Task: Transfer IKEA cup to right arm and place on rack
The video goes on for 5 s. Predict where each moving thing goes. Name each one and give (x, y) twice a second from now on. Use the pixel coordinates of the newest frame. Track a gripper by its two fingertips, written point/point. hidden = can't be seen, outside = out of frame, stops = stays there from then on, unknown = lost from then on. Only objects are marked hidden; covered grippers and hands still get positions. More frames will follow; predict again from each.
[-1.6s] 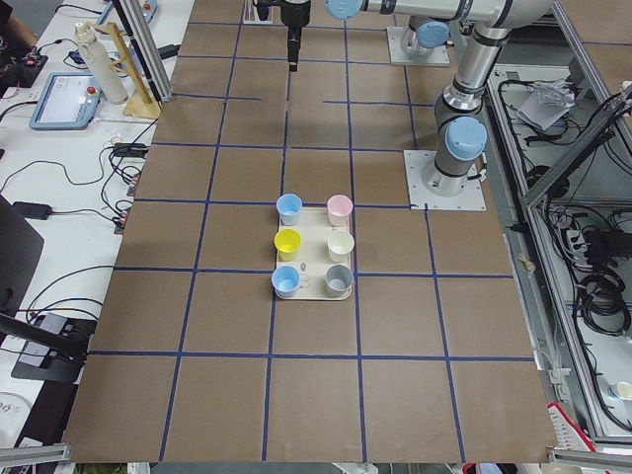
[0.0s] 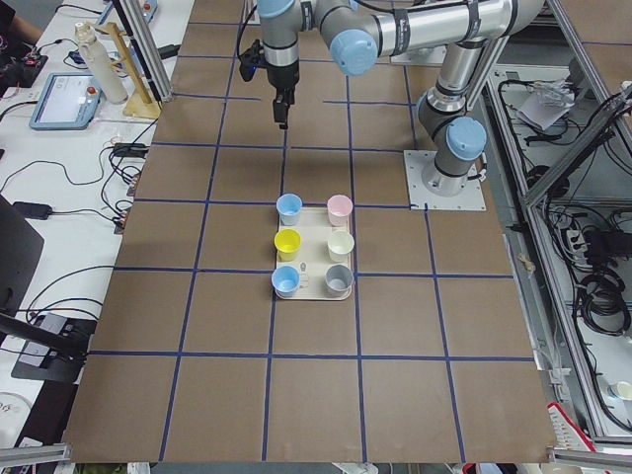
robot's left gripper: (284, 130)/(290, 107) (269, 205)/(279, 179) (266, 248)/(277, 222) (270, 257)/(281, 231) (271, 258)/(283, 232) (275, 261)/(287, 236) (278, 262)/(289, 237) (281, 258)/(287, 244) (283, 251)/(283, 250) (277, 238)/(278, 238) (273, 158)/(273, 158)

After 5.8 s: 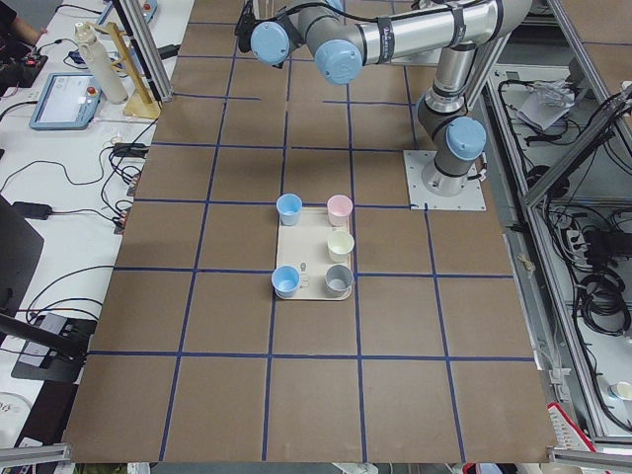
robot's left gripper: (286, 40)/(286, 40) (297, 8)/(297, 7) outside outside stops

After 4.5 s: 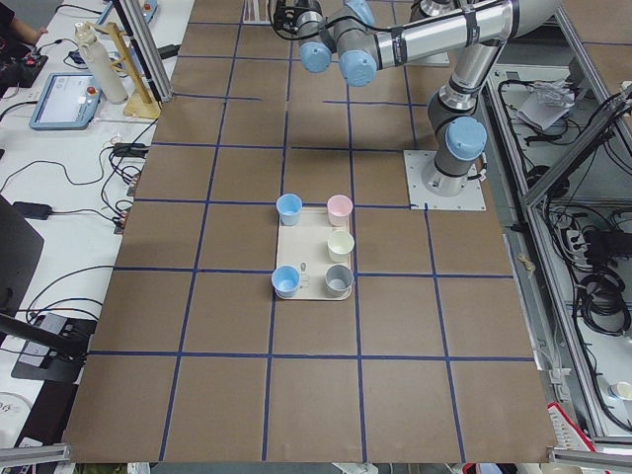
robot's left gripper: outside outside outside outside (297, 4)/outside (295, 40)/(295, 7) (295, 90)/(293, 61) (289, 90)/(292, 69) (292, 73)/(295, 54) stops

